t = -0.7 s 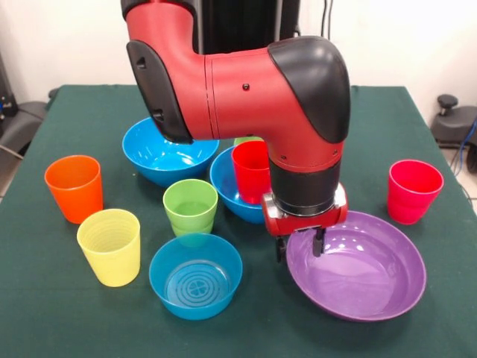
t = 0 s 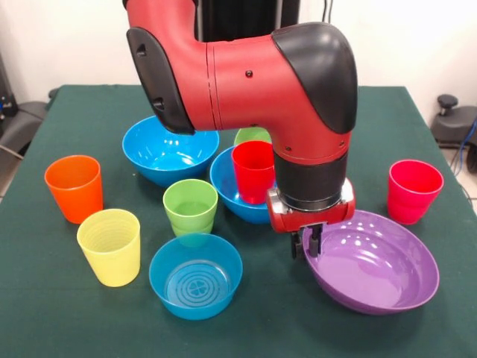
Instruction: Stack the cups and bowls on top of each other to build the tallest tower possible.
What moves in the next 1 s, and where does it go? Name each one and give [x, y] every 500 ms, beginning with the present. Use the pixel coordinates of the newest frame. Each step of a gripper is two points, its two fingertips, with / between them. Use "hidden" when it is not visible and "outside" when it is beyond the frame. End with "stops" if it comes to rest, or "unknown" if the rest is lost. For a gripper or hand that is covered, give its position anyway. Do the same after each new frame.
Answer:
gripper: [311, 256]/[306, 257] [313, 252]/[309, 253] [311, 247]/[308, 248]

